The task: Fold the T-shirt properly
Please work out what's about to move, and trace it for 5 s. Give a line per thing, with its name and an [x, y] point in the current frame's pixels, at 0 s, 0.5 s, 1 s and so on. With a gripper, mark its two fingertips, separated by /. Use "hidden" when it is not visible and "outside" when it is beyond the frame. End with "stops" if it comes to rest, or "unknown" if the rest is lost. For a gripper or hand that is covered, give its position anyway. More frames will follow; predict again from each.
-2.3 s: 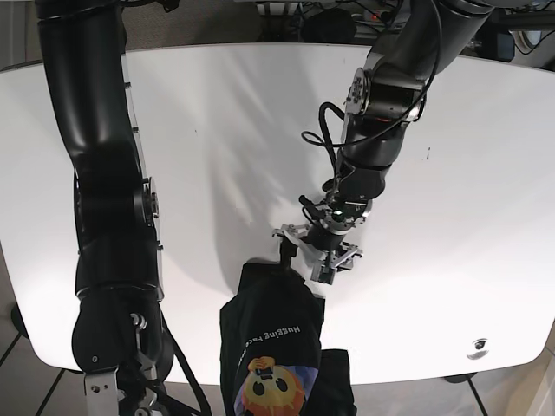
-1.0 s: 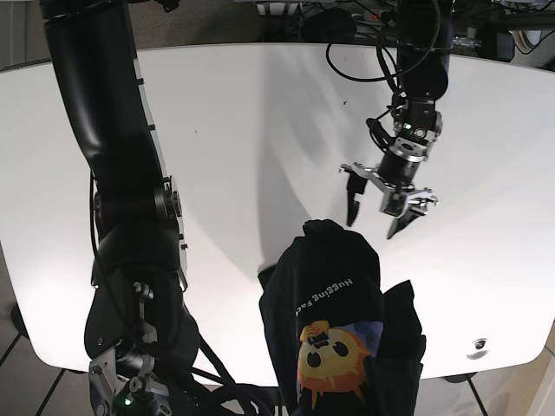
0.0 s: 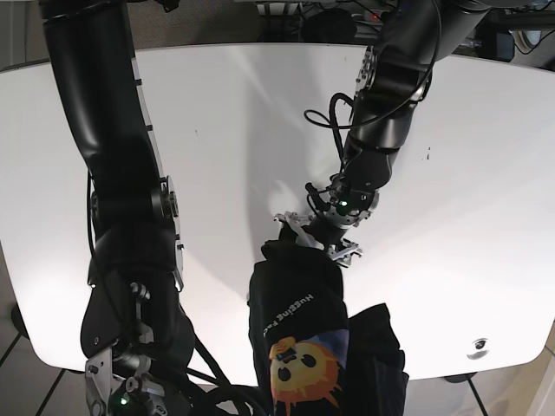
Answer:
black printed T-shirt: [317, 343] [303, 345] [293, 344] [293, 344] [290, 345] [288, 338] [282, 320] [291, 315] [336, 353] [324, 284] [312, 215]
robot's left gripper: [317, 280]/[286, 267] [290, 267]/[290, 267] [314, 240]/[289, 224] [290, 272]/[254, 249] [261, 270]/[260, 270] [280, 269]/[279, 269] [315, 246]/[314, 246] [371, 260]/[370, 259] outside [446, 266]/[445, 265] [441, 161]/[440, 160]
robot's right gripper: outside outside outside outside outside outside outside outside outside [131, 316]/[127, 315] [133, 183]/[129, 182]

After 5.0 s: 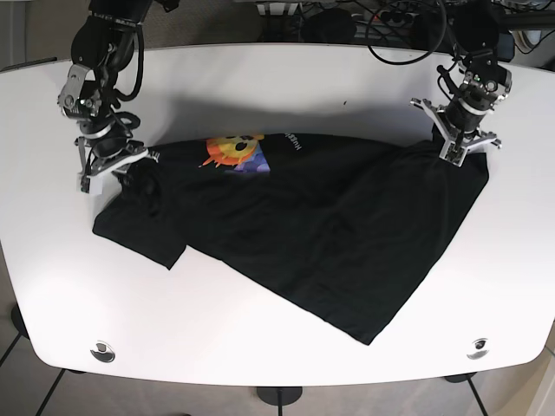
black printed T-shirt: [312, 215] [323, 185] [324, 175] [322, 174] [313, 163] [303, 150] [301, 147] [301, 147] [314, 151] [319, 154] [319, 156]
robot's left gripper: [441, 161]/[440, 160] [461, 121]/[460, 121] [455, 121]/[454, 121] [455, 121]/[454, 121] [453, 129]/[452, 129] [462, 141]/[461, 140] [464, 149]/[463, 149] [464, 148]/[463, 147] [473, 146]/[472, 146] [495, 131]/[469, 126] [490, 169]/[462, 156]
robot's right gripper: [133, 183]/[129, 182] [139, 139]/[133, 137] [199, 195]/[164, 198] [224, 215]/[193, 222] [203, 208]/[201, 209] [203, 158]/[183, 160] [137, 176]/[108, 169] [111, 122]/[88, 107] [130, 161]/[129, 161] [160, 192]/[158, 192] [160, 192]/[159, 192]

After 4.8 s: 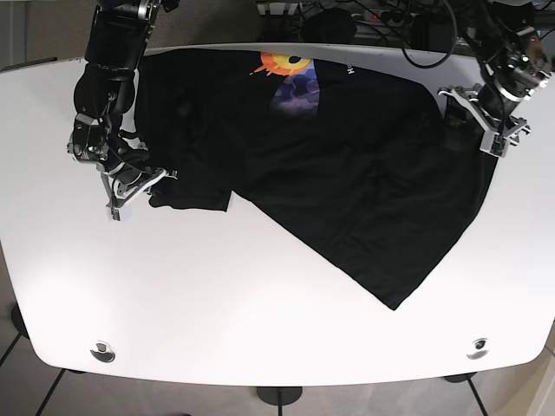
black printed T-shirt: [321, 155] [317, 157] [319, 154] [318, 154] [317, 154] [317, 154] [318, 152] [323, 147] [334, 136] [338, 132] [336, 131]
robot's left gripper: [479, 157]/[449, 146] [484, 196]/[457, 178] [447, 136]/[426, 111] [489, 190]/[465, 166] [485, 254]/[462, 249] [462, 248]/[439, 243] [420, 256]/[398, 250] [454, 199]/[450, 199] [509, 194]/[486, 193] [496, 218]/[473, 217] [474, 225]/[451, 222]
robot's right gripper: [159, 192]/[158, 192] [165, 191]/[164, 190] [164, 191]/[162, 190] [163, 191]/[161, 191] [163, 192]/[161, 192] [167, 192]/[166, 192] stops

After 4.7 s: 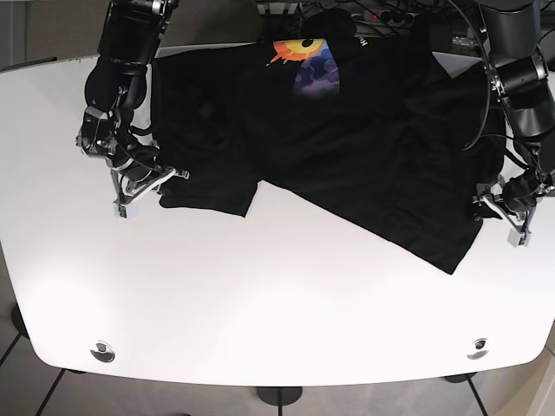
black printed T-shirt: [338, 132] [335, 130] [337, 176] [334, 368] [316, 335] [310, 260] [310, 237] [304, 277] [305, 276] [307, 274] [322, 220]
robot's left gripper: [495, 222]/[472, 221] [452, 233]/[439, 231] [478, 274]/[476, 274] outside [525, 403]/[524, 403] [489, 213]/[488, 213] [497, 185]/[496, 185] [453, 357]/[452, 357] outside [482, 330]/[481, 329] [506, 159]/[505, 159]
robot's right gripper: [170, 192]/[168, 192] [171, 192]/[169, 192] [159, 233]/[157, 233] outside outside [134, 205]/[132, 205] [142, 169]/[141, 169] [105, 323]/[104, 323] outside [106, 303]/[104, 303] [140, 153]/[138, 153]

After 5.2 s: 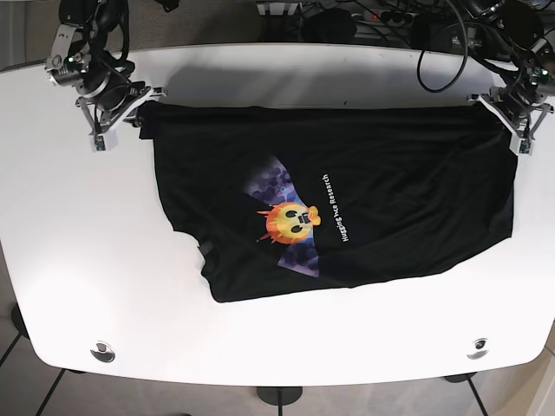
black printed T-shirt: [329, 193] [328, 187] [330, 187] [332, 186] [336, 184] [323, 158] [323, 154] [323, 154] [323, 154] [330, 148] [330, 161]
robot's left gripper: [498, 133]/[496, 133] [531, 142]/[503, 140] [546, 157]/[519, 156] [533, 154]/[507, 151] outside/[543, 161] outside/[526, 119] outside/[525, 130] [519, 229]/[484, 222] [508, 199]/[476, 196] [498, 200]/[497, 200] [531, 268]/[530, 268]
robot's right gripper: [144, 125]/[143, 125] [160, 160]/[123, 159] [193, 265]/[162, 259] [244, 274]/[214, 267] [229, 264]/[227, 263] [187, 226]/[185, 226] [191, 225]/[190, 225] [192, 225]/[190, 225] [192, 226]/[191, 226] [192, 216]/[191, 216] [157, 280]/[155, 280]

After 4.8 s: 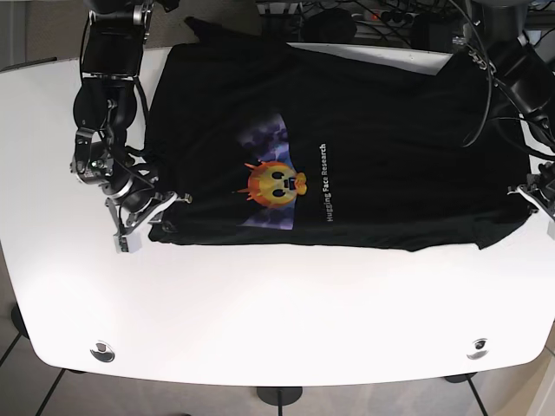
black printed T-shirt: [335, 144] [322, 186] [309, 228] [308, 235] [324, 190] [330, 176] [329, 162] [328, 148] [326, 139] stops
robot's left gripper: [532, 217]/[531, 217] [539, 367]/[538, 367] [524, 341]/[523, 341] [490, 199]/[489, 199] [530, 148]/[529, 148] [534, 123]/[533, 123] [534, 125]/[534, 125] [549, 125]/[548, 125] outside/[537, 107] [541, 122]/[516, 121] [516, 114]/[499, 110]
robot's right gripper: [172, 231]/[170, 231] [128, 395]/[126, 394] [134, 368]/[131, 368] [143, 189]/[141, 189] [171, 121]/[161, 123] [179, 105]/[153, 117] [195, 119]/[193, 119] [183, 85]/[182, 86] [184, 67]/[156, 78] [191, 84]/[163, 98] [196, 85]/[169, 98]

